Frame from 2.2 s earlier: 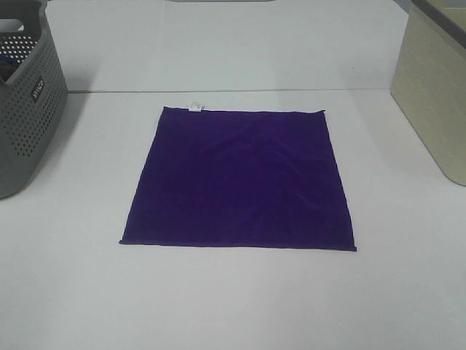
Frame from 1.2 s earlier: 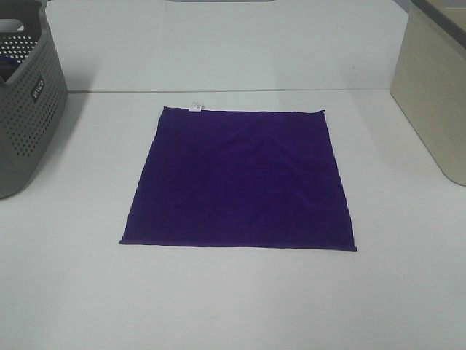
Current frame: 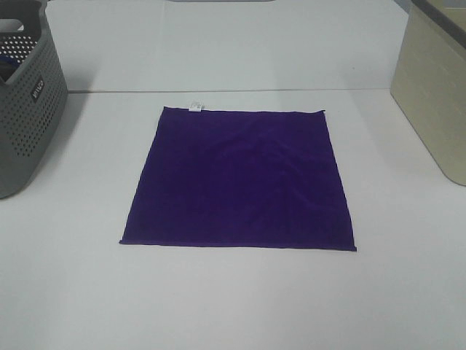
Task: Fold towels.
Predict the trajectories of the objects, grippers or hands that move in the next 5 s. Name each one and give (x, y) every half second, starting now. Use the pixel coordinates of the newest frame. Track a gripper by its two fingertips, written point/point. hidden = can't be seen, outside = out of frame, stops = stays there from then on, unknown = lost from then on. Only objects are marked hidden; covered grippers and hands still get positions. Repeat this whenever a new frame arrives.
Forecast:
left gripper: outside outside outside outside outside outside outside (78, 211)/(136, 202) (80, 211)/(139, 201) (85, 211)/(144, 200) (106, 212)/(164, 204)
right gripper: outside outside outside outside (440, 160)/(463, 181) (409, 178)/(443, 199) (378, 196)/(423, 218) (358, 209)/(409, 230) (358, 210)/(408, 232) (354, 211)/(405, 232) (332, 211)/(381, 226)

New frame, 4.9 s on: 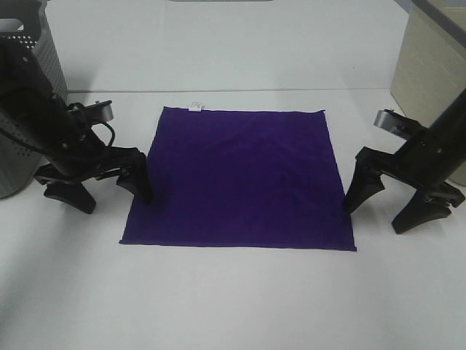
purple towel: (239, 180) (241, 180) (246, 180) (249, 181) (246, 166) (248, 140) (249, 130) (246, 129) (241, 131) (245, 135) (246, 136)
left gripper: (92, 210)/(150, 201) (145, 217)/(190, 213) (197, 222)/(206, 222) (195, 223)/(202, 223) (193, 192)/(200, 192) (206, 124)/(213, 124) (208, 106)/(217, 104) (194, 102)/(213, 101) (165, 92)/(202, 96) (146, 95)/(184, 99) (143, 129)/(179, 127)
right gripper: (347, 211)/(397, 230) (306, 216)/(344, 222) (291, 226)/(304, 227) (300, 237)/(311, 237) (295, 211)/(304, 209) (301, 142)/(308, 140) (303, 113)/(310, 112) (302, 104)/(319, 101) (307, 98)/(345, 93) (308, 95)/(350, 90) (308, 93)/(350, 89)

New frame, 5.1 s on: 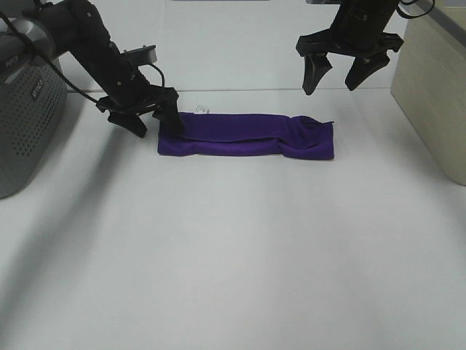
purple towel: (246, 136) (253, 136) (260, 136) (236, 126) (211, 116) (237, 124) (248, 128) stops
left gripper: (143, 135)/(179, 132) (173, 137)/(195, 134) (204, 140)/(211, 136) (184, 113)/(191, 109) (164, 85)/(170, 82) (229, 92)/(235, 89) (252, 87)/(278, 80) (265, 93)/(302, 82) (282, 106)/(318, 92) (296, 122)/(332, 105) (257, 97)/(293, 83)
right gripper: (308, 93)/(350, 89) (306, 93)/(348, 89) (304, 92)/(347, 90) (307, 74)/(351, 73) (309, 56)/(355, 56) (313, 33)/(359, 34) outside outside outside outside outside

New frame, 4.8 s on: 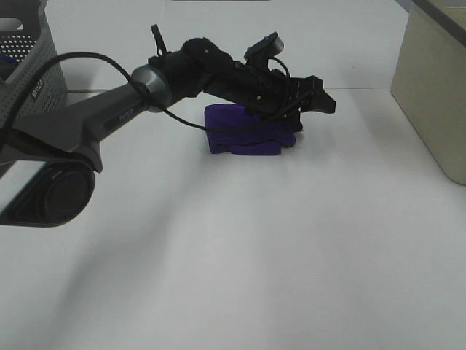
left gripper: (299, 129)/(333, 109) (196, 48)/(233, 42) outside outside outside outside outside outside outside outside outside

